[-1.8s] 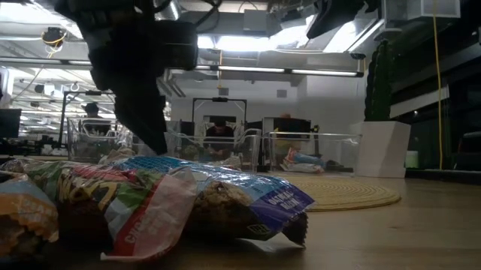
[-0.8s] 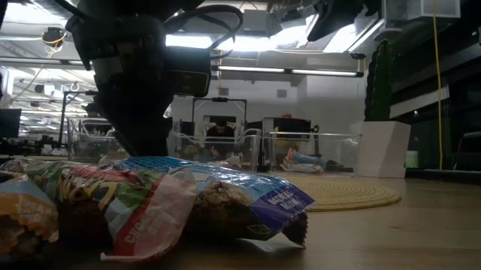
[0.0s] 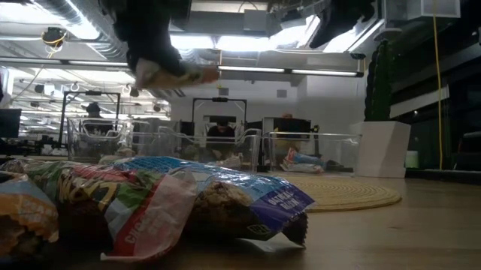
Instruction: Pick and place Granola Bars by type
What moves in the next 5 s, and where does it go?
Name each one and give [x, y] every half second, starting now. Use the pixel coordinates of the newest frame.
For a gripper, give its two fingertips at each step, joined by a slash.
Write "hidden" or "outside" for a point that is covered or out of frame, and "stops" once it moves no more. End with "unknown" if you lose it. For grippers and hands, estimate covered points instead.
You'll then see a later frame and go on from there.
tan granola bar: [178, 76] [185, 55] [191, 34] [198, 18] [205, 11] [212, 4] [214, 2] [214, 2] [214, 2] stops
robot's left gripper: [179, 76]/[179, 75] [191, 48]/[191, 47] [194, 26]/[194, 25] outside outside outside outside outside outside outside outside
robot's right gripper: [312, 47]/[310, 48] [309, 49]/[307, 50] [291, 15]/[290, 19] outside/[283, 2] outside outside outside outside outside outside outside

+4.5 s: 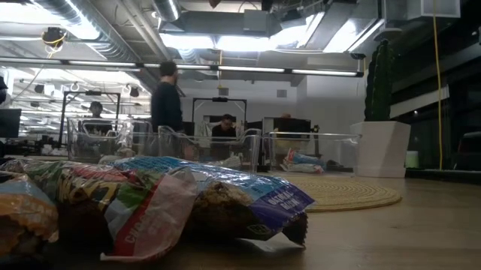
tan granola bar: [215, 2] [218, 2] [254, 12] [290, 23] [313, 45] [327, 76] [326, 94] [327, 124] [326, 144] [329, 159] [331, 165]
robot's right gripper: outside outside outside outside [308, 27]/[308, 28] [319, 61]/[319, 61] [317, 81]/[317, 81] [316, 113]/[316, 113] [315, 128]/[315, 128] [313, 144]/[314, 144] [310, 139]/[312, 139]

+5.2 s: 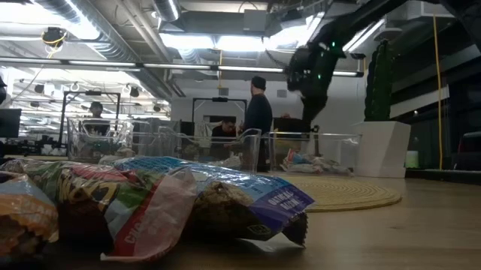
blue oatmeal raisin granola bar: [213, 200] [213, 200] [213, 200] [213, 200] [213, 200] [213, 200] [213, 200] [213, 200] [215, 198] [222, 192] hidden
robot's left gripper: outside [180, 13]/[174, 3] [158, 8]/outside [188, 18]/outside [175, 22]/outside [156, 13]/outside [158, 130]/[126, 114] [159, 163]/[120, 149] [146, 197]/[105, 194] [129, 185]/[122, 183] outside
robot's right gripper: [303, 126]/[304, 126] [281, 58]/[282, 61] [294, 33]/[291, 36] [295, 26]/[291, 28] [293, 23]/[289, 26] [294, 25]/[291, 28] [296, 27]/[291, 30] [296, 28]/[292, 31] [298, 31]/[294, 33] stops

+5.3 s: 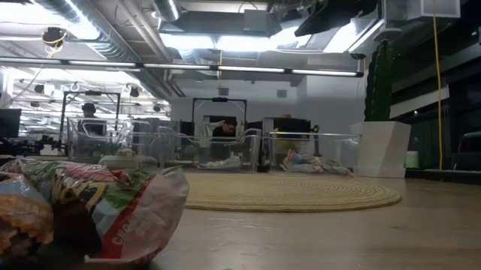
blue oatmeal raisin granola bar: hidden hidden hidden hidden hidden hidden [186, 54] [198, 87] [211, 122] [216, 134] [213, 146]
robot's left gripper: outside outside outside outside outside [142, 17]/[143, 17] [161, 47]/[161, 47] [182, 86]/[183, 86] [191, 125]/[191, 125] [194, 136]/[195, 136] [197, 145]/[197, 145]
robot's right gripper: [300, 33]/[295, 35] [301, 34]/[296, 36] [299, 32]/[294, 34] [292, 29]/[289, 31] [288, 22]/[285, 25] [287, 26]/[284, 28] [282, 18]/[281, 20] [278, 12]/[278, 15] [280, 21]/[281, 24] [281, 26]/[283, 28] [282, 26]/[283, 29]

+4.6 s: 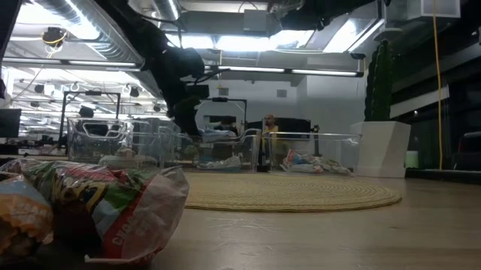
blue oatmeal raisin granola bar: [216, 136] [213, 149] [208, 160] [203, 163] stops
red and green chocolate chip granola bar: [101, 209] [101, 209] [101, 209] [101, 209] [101, 209] [101, 209] [101, 209] [101, 209] [101, 209] [106, 196] [131, 127]
robot's left gripper: [196, 138]/[196, 138] [197, 146]/[197, 146] [202, 129]/[205, 129] [220, 35]/[220, 29] outside outside [142, 44]/[128, 31] [99, 105]/[71, 93] [106, 114]/[40, 88] [81, 188]/outside [67, 198]/[39, 199]
robot's right gripper: [282, 26]/[283, 29] [282, 26]/[283, 29] [282, 28]/[283, 31] [283, 31]/[284, 33] [284, 31]/[284, 33] [284, 32]/[284, 34] [291, 45]/[291, 47] stops

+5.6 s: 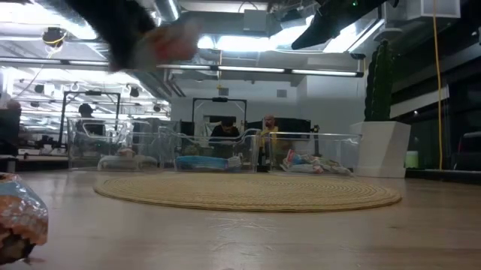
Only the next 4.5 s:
red and green chocolate chip granola bar: [160, 45] [177, 3] [195, 2] [205, 3] [215, 4] [225, 5] [248, 13] [271, 22] [287, 35] [302, 50]
robot's left gripper: [132, 66]/[131, 66] [180, 8]/[180, 8] [187, 12]/[187, 12] [193, 16]/[193, 16] [198, 10]/[198, 10] [201, 6]/[201, 6] [195, 8]/[196, 7] outside [182, 14]/[187, 12] [193, 19]/[198, 17]
robot's right gripper: [292, 47]/[292, 49] [285, 28]/[284, 33] outside/[250, 10] outside/[224, 6] outside/[220, 12] [214, 2]/[218, 9] [216, 5]/[217, 7] [270, 17]/[272, 18] [297, 26]/[298, 27] [308, 27]/[309, 28]

